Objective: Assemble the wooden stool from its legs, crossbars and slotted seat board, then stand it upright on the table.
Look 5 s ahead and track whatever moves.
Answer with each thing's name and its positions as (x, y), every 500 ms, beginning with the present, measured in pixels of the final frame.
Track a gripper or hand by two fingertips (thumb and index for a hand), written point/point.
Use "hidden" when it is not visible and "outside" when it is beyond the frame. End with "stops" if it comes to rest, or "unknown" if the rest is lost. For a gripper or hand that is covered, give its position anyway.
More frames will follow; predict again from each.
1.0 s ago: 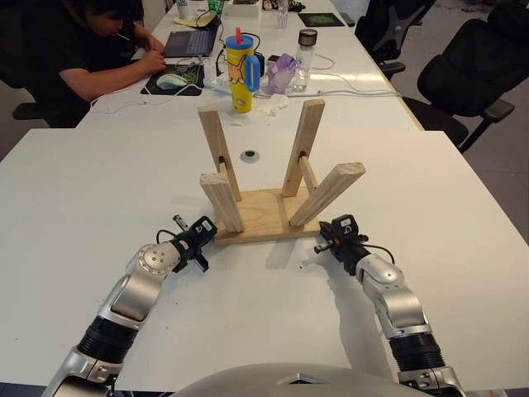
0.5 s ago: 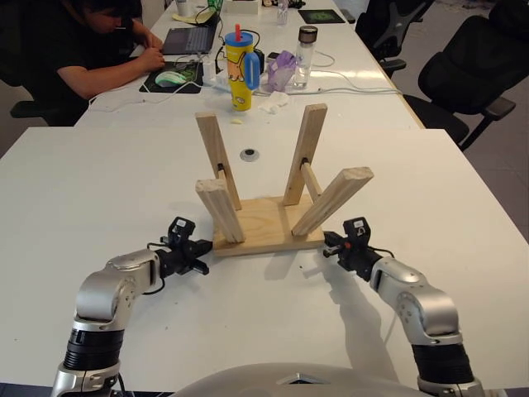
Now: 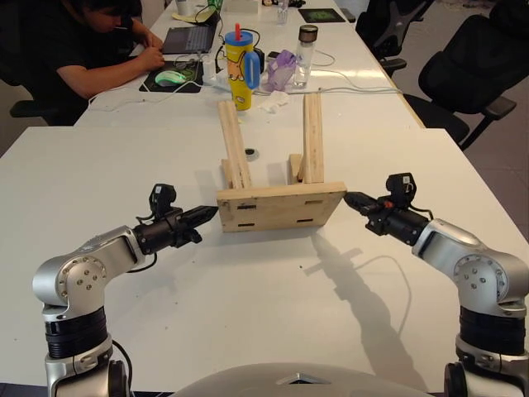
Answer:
wooden stool: (277, 179) (274, 180) (271, 180) (269, 169) (250, 146) (171, 116) (169, 120) (169, 120) (159, 114) (135, 103) (125, 101)
left gripper: (217, 207)/(218, 209) (227, 213)/(234, 224) (237, 220)/(251, 240) (243, 204)/(259, 220) (220, 163)/(233, 170) (113, 96)/(118, 111) (104, 105)/(112, 124) (128, 150)/(146, 172) (165, 177)/(181, 184) (119, 157)/(134, 162) (135, 137)/(147, 139)
right gripper: (344, 197)/(346, 193) (334, 203)/(344, 199) (325, 209)/(342, 204) (322, 216)/(343, 211) (322, 221)/(343, 216) (312, 219)/(334, 215) (308, 219)/(328, 214) (306, 220)/(327, 215) (305, 218)/(325, 213) (298, 216)/(319, 210) (298, 181)/(323, 176)
human hand on the left: (160, 54)/(164, 60) (158, 54)/(163, 60) (157, 54)/(161, 61) (156, 55)/(160, 61) (155, 54)/(160, 61) (153, 54)/(158, 60) (155, 55)/(160, 61) (154, 55)/(159, 61) (152, 54)/(157, 61) (148, 54)/(153, 60) outside
human hand on the right: (151, 45)/(160, 49) (150, 46)/(159, 49) (149, 47)/(157, 50) (148, 47)/(156, 50) (147, 46)/(156, 50) (148, 46)/(157, 50) (148, 46)/(156, 50) (147, 46)/(156, 50) (144, 46)/(154, 50) (139, 47)/(151, 51) (139, 49)/(151, 53)

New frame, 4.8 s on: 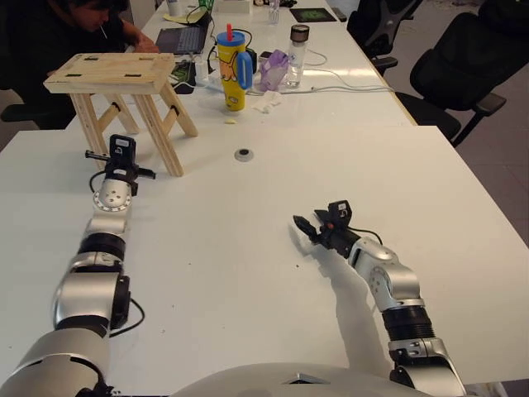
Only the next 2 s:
left gripper: (115, 153)/(132, 158) (165, 113)/(170, 111) (155, 122)/(160, 119) (192, 111)/(197, 108) (213, 105)/(218, 103)
right gripper: (293, 216)/(314, 210) (304, 128)/(336, 126) (283, 129)/(313, 127) (285, 119)/(316, 116) (290, 106)/(317, 102)

